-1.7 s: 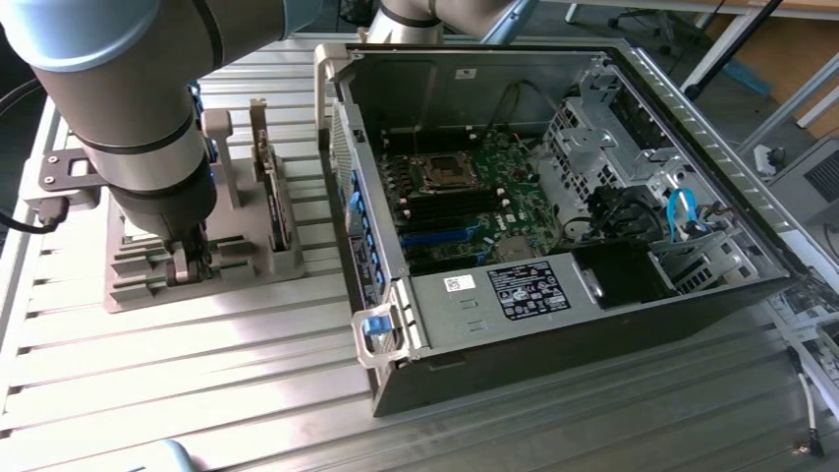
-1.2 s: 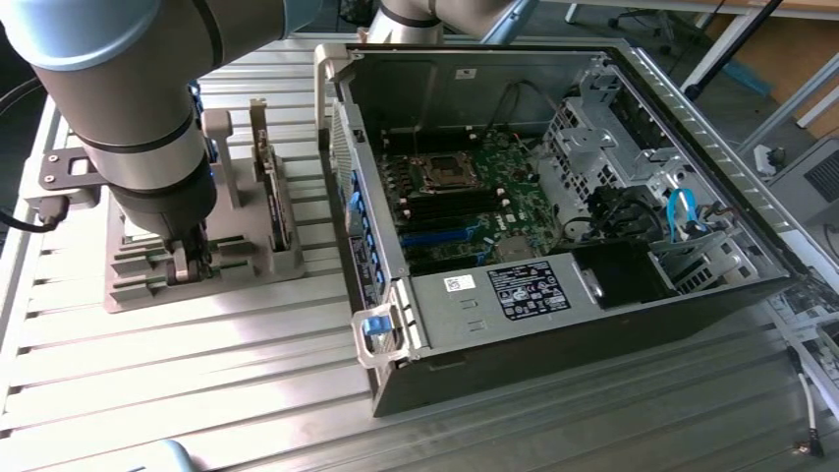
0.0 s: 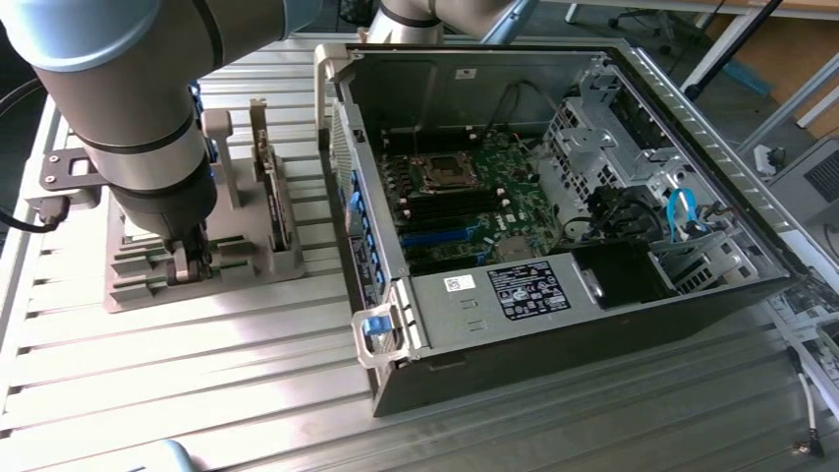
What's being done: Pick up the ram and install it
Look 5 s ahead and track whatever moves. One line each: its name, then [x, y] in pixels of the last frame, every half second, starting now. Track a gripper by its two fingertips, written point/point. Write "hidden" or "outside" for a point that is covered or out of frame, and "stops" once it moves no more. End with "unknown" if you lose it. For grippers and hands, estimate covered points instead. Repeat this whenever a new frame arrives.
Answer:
green RAM stick: [182, 275] [182, 275] [182, 275] [182, 275] [182, 275] [182, 275] [181, 273] [180, 270] [179, 266] [176, 261] [173, 255]
gripper: [185, 290]/[181, 300] [185, 290]/[181, 300] [185, 290]/[181, 300] [184, 293]/[183, 296] [183, 294]/[183, 295] [183, 294]/[183, 295] [182, 292]/[182, 293] [181, 288]/[180, 289] [179, 283]/[178, 285] [176, 278]/[176, 280] [173, 272]/[172, 273]

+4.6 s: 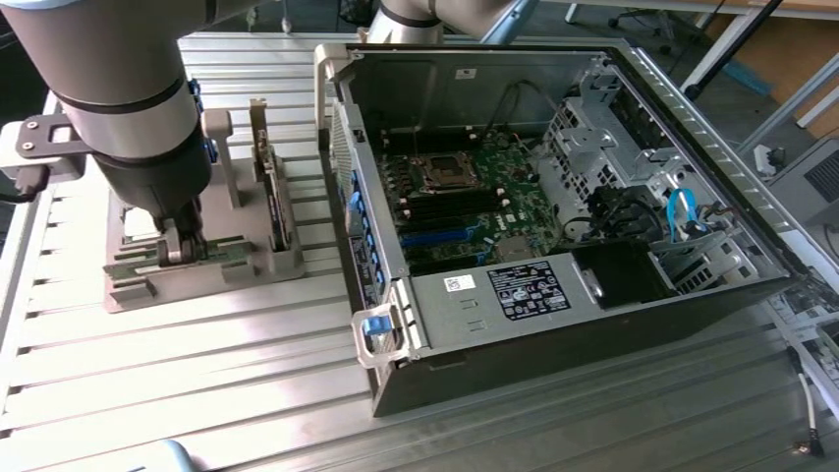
green RAM stick: [176, 260] [172, 254] [169, 248] [166, 243] [164, 237] [159, 225] [155, 216] [151, 208] [148, 200] [145, 191] [141, 182]
gripper: [176, 277]/[175, 278] [172, 270]/[172, 272] [168, 262]/[168, 263] [165, 254]/[164, 255] [161, 246]/[160, 248] [157, 237]/[156, 238] [152, 227]/[152, 229] [149, 219]/[148, 220] [145, 210]/[144, 212] [142, 202]/[141, 203] [137, 193]/[137, 194]

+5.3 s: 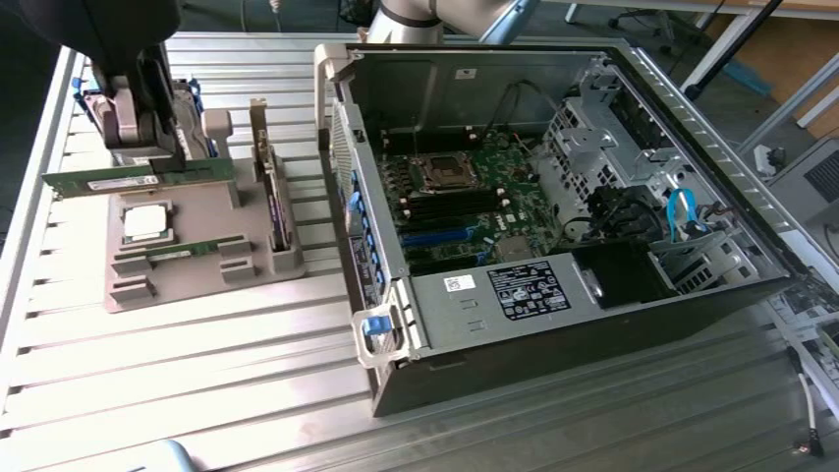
green RAM stick: [139, 177] [136, 169] [133, 164] [132, 164] [136, 164] [144, 163] [163, 161] [184, 160] [206, 158] [226, 157] [244, 155]
gripper: [135, 187]/[134, 189] [131, 179]/[131, 180] [128, 173]/[128, 174] [128, 173]/[127, 174] [130, 173]/[129, 174] [136, 173]/[135, 174] [148, 173]/[148, 175] [166, 174]/[165, 175] [183, 174]/[183, 176] [202, 175]/[201, 176] [219, 176]/[219, 177]

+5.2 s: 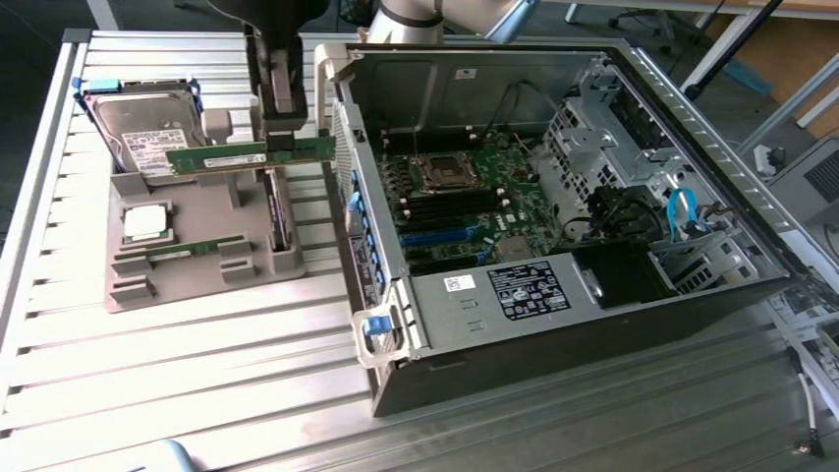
green RAM stick: [252, 155] [272, 154] [292, 153] [311, 152] [335, 150] [356, 149] [378, 148] [404, 146] [426, 144] [447, 142] [465, 142]
gripper: [227, 176]/[226, 177] [245, 177]/[245, 178] [264, 177]/[264, 179] [285, 178]/[284, 179] [306, 179]/[305, 180] [327, 180]/[327, 181] [349, 181]/[349, 182] [373, 181]/[372, 183] [396, 182]/[396, 184] [418, 183]/[418, 184] [440, 184]/[440, 185]

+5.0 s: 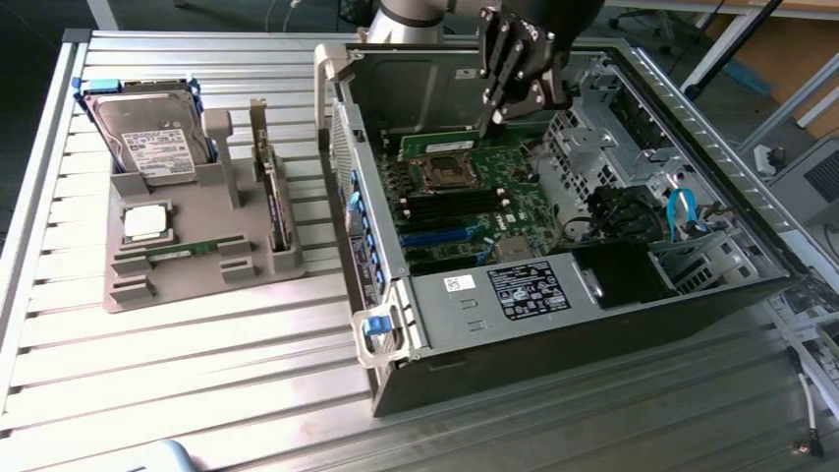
green RAM stick: [465, 142] [481, 141] [497, 139] [504, 139] [505, 140] [504, 143] [502, 146] [501, 146] [499, 141] [496, 135] [493, 130]
gripper: [440, 184]/[440, 185] [463, 185]/[463, 186] [480, 185]/[480, 187] [488, 185]/[488, 187] [487, 186]/[488, 188] [486, 191]/[487, 192] [486, 193]/[486, 194] [485, 192]/[486, 193] [484, 187]/[485, 189] [483, 182]/[483, 183] [482, 176]/[482, 177]

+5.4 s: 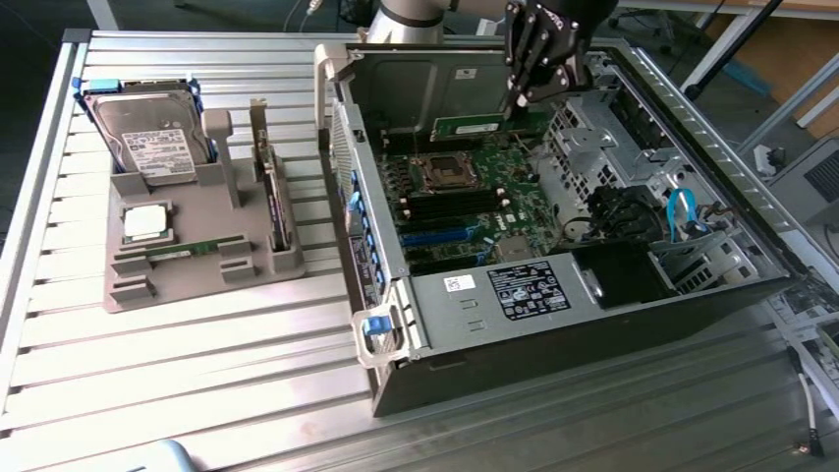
gripper: [481, 171]/[481, 172] [480, 166]/[480, 167] [479, 164]/[479, 165] [479, 164]/[479, 165] [479, 164]/[479, 165] [479, 166]/[479, 168] [477, 173]/[477, 174] [476, 180]/[476, 181] [474, 186]/[475, 187] stops

